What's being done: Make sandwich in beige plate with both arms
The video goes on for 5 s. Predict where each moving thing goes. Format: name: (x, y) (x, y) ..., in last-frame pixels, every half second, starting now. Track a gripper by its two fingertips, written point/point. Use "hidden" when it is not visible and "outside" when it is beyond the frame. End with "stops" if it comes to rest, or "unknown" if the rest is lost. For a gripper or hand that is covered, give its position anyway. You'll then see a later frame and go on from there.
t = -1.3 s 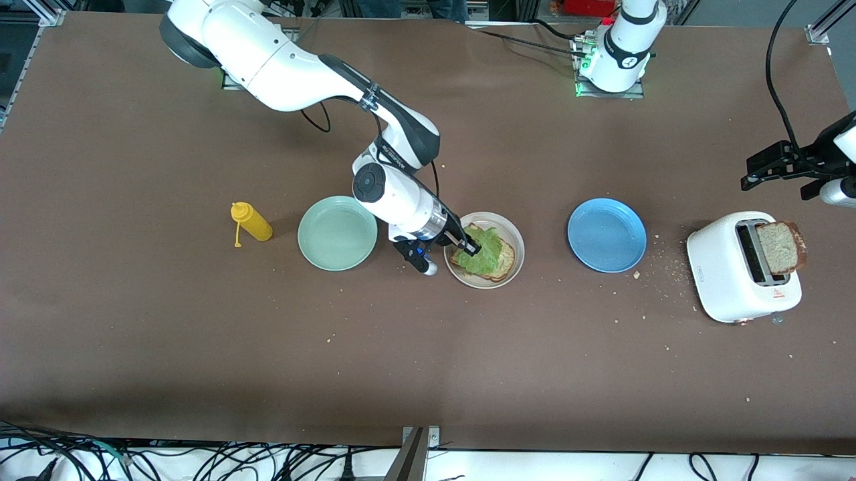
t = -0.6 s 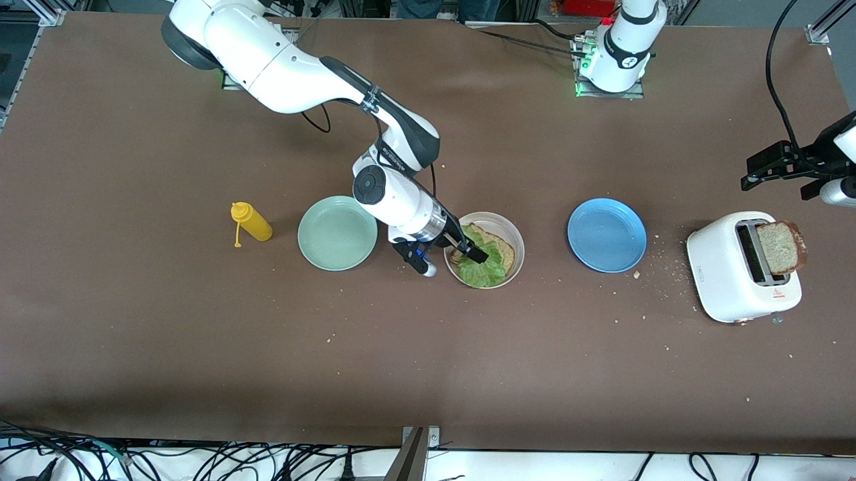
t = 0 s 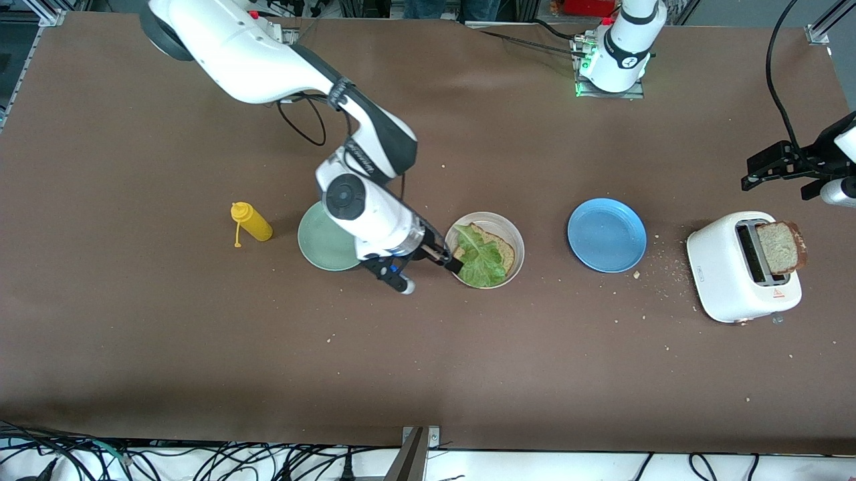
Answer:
bread slice: (778, 247) (778, 247) (778, 247) (778, 247) (778, 247) (784, 247) (804, 245) (760, 243) (686, 242) (612, 240) (538, 236)
robot's left gripper: (745, 185)/(800, 194) (746, 188)/(801, 196) (767, 204)/(817, 203) (797, 219)/(844, 214) (778, 238)/(822, 237) (782, 239)/(794, 238) (819, 240)/(825, 240) (834, 209)/(837, 209) (785, 202)/(787, 202) (617, 234)/(618, 235) (527, 225)/(528, 226)
robot's right gripper: (428, 248)/(457, 267) (313, 266)/(353, 271) (214, 242)/(264, 238) (162, 226)/(217, 221) (105, 208)/(162, 205) (90, 192)/(146, 190) (63, 181)/(121, 182) (66, 184)/(123, 185) (70, 191)/(127, 192) (68, 192)/(123, 193) (71, 182)/(127, 184)

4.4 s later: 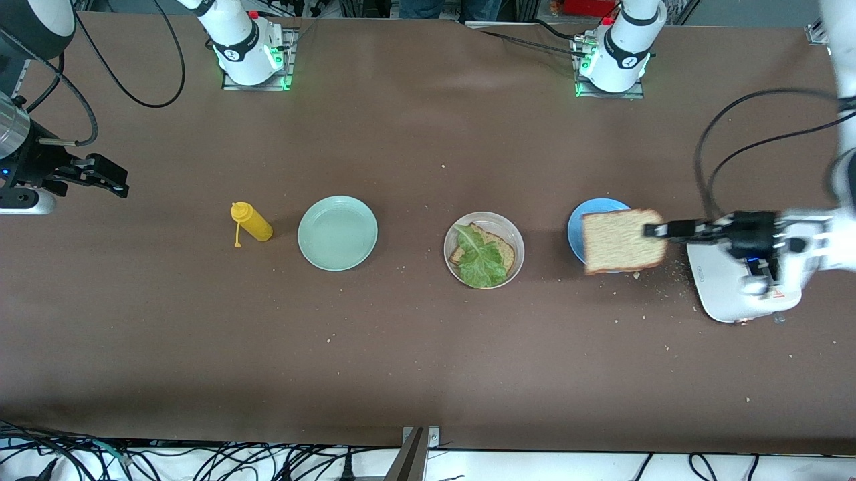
bread slice: (623, 240) (549, 237) (491, 235) stops
robot's left gripper: (642, 229)/(643, 230) (533, 227)/(534, 228) (501, 226)/(502, 227) (495, 232)/(499, 234) (497, 234)/(513, 240) (523, 241)/(542, 249) (570, 261)/(593, 271) (636, 276)/(668, 282) (685, 268)/(731, 278) (725, 243)/(781, 254) (735, 209)/(795, 220)
robot's right gripper: (67, 192)/(123, 193) (70, 185)/(125, 186) (74, 182)/(129, 183) (72, 185)/(126, 186) (93, 201)/(143, 202) (104, 201)/(153, 201) stops

